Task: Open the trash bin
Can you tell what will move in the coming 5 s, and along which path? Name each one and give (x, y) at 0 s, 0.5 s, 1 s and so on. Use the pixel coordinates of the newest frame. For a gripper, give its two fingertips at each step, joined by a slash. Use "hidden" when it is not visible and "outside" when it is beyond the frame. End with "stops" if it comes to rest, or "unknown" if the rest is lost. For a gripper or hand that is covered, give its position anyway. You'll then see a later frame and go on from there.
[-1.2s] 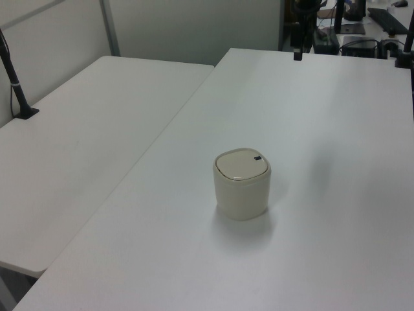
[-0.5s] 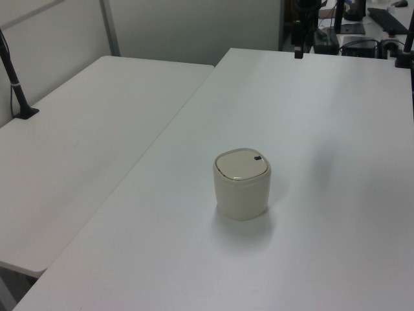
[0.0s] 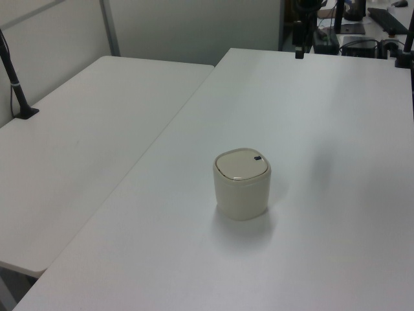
gripper: (308, 47)/(300, 59) (308, 48)/(300, 60) (305, 55)/(302, 61) (291, 72)/(291, 73) (273, 111)/(274, 112) (264, 138)/(266, 139) (259, 152)/(261, 153) (259, 159)/(261, 160) (264, 133)/(265, 134) (289, 79)/(292, 85) (306, 46)/(296, 58)

